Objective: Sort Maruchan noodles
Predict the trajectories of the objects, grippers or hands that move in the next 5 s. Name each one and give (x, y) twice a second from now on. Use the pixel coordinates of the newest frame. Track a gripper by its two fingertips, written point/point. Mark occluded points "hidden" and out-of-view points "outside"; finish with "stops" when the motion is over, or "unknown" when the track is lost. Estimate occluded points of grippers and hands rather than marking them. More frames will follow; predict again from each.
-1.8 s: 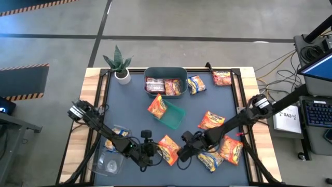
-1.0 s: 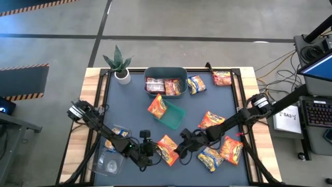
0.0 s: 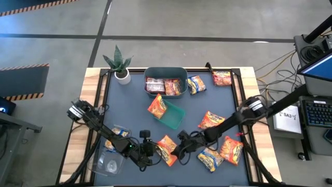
orange noodle packet: (168, 151) (168, 150) (167, 150) (167, 150) (167, 152) (169, 152) (171, 148) (172, 147) (173, 146) (173, 145) (173, 138)
robot's left gripper: (156, 145)/(157, 148) (157, 145)/(157, 148) (157, 145)/(157, 148) (157, 145)/(157, 148) (154, 144)/(155, 147) (152, 143)/(152, 147) (153, 140)/(153, 146) (162, 141)/(163, 150) (170, 141)/(171, 150) (171, 142)/(172, 146) (171, 140)/(171, 142)
robot's right gripper: (171, 153)/(175, 149) (169, 152)/(172, 149) (169, 152)/(172, 149) (169, 151)/(171, 149) (170, 151)/(171, 148) (171, 150)/(171, 146) (173, 146)/(173, 142) (173, 146)/(173, 142) (173, 146)/(173, 142) (173, 147)/(173, 142) (177, 143)/(177, 135)

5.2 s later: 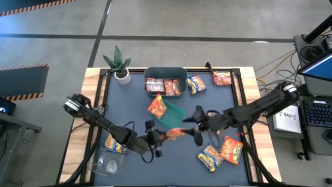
orange noodle packet: (173, 135) (163, 109) (158, 103) (161, 105) (165, 107) (168, 109) stops
robot's left gripper: (169, 133)/(170, 135) (157, 111)/(159, 112) (156, 106)/(158, 107) (162, 108)/(164, 109) (163, 108)/(166, 109) (165, 108)/(169, 110) (162, 106)/(166, 108) (164, 107)/(167, 111) (164, 107)/(168, 110) (164, 105)/(170, 109) (165, 106)/(172, 110)
robot's right gripper: (181, 130)/(182, 122) (186, 119)/(188, 110) (184, 118)/(186, 109) (186, 116)/(188, 107) (187, 116)/(189, 107) (187, 116)/(189, 107) (187, 117)/(189, 107) (192, 115)/(194, 106) stops

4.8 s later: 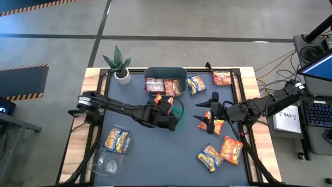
orange noodle packet: (169, 108) (168, 107) (168, 107) (167, 100) (162, 99) (160, 102) (162, 104) (164, 107) stops
robot's left gripper: (166, 106)/(172, 111) (165, 105)/(172, 110) (165, 105)/(169, 108) (166, 103)/(168, 104) (161, 101)/(163, 102) (148, 95)/(150, 96) (151, 115)/(152, 117) (167, 131)/(167, 132) (160, 108)/(161, 109) stops

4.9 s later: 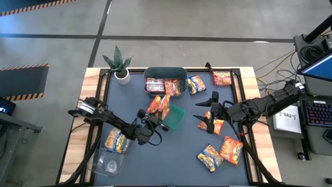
robot's left gripper: (161, 107)/(162, 108) (161, 109)/(163, 110) (157, 108)/(162, 111) (160, 112)/(163, 116) (149, 110)/(151, 114) (143, 106)/(146, 111) (142, 102)/(145, 107) (138, 93)/(142, 97) (141, 95)/(144, 99) (141, 94)/(143, 98) (139, 93)/(141, 98)
robot's right gripper: (193, 115)/(195, 105) (193, 115)/(195, 105) (193, 115)/(195, 105) (193, 115)/(195, 105) (190, 115)/(192, 108) (176, 114)/(176, 113) (174, 113)/(174, 113) (172, 116)/(172, 116) (172, 113)/(172, 113) (189, 99)/(189, 99) (199, 86)/(199, 86)

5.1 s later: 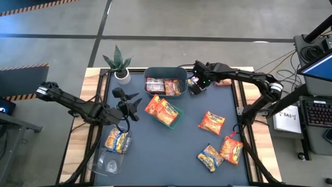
blue noodle packet: (196, 85) (196, 85) (196, 85) (196, 85) (196, 86) (196, 87) (196, 88) (196, 89) (196, 94) (195, 106) (193, 117)
robot's right gripper: (200, 85)/(200, 85) (201, 85)/(202, 84) (202, 94)/(203, 90) (198, 93)/(199, 89) (198, 91)/(198, 91) (198, 92)/(198, 92) (199, 90)/(199, 90) (195, 88)/(195, 88) (195, 93)/(195, 93) (193, 106)/(193, 106) (187, 123)/(187, 123)

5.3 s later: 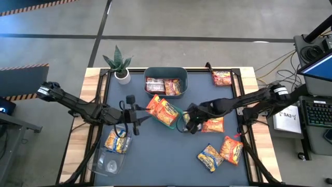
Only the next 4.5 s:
blue noodle packet: (192, 121) (192, 121) (185, 123) (185, 134) stops
robot's left gripper: (151, 110)/(152, 115) (163, 125)/(163, 129) (169, 135)/(169, 139) (176, 143)/(176, 147) (179, 141)/(180, 145) (179, 142)/(180, 147) (180, 142)/(181, 146) (179, 143)/(180, 147) (178, 143)/(179, 147) (177, 140)/(178, 144)
robot's right gripper: (189, 121)/(189, 121) (201, 113)/(201, 113) (193, 124)/(193, 124) (194, 130)/(194, 130) (192, 126)/(194, 124) (190, 129)/(193, 122) (190, 130)/(193, 122) (189, 133)/(192, 125) (186, 133)/(188, 128) (187, 131)/(188, 129)

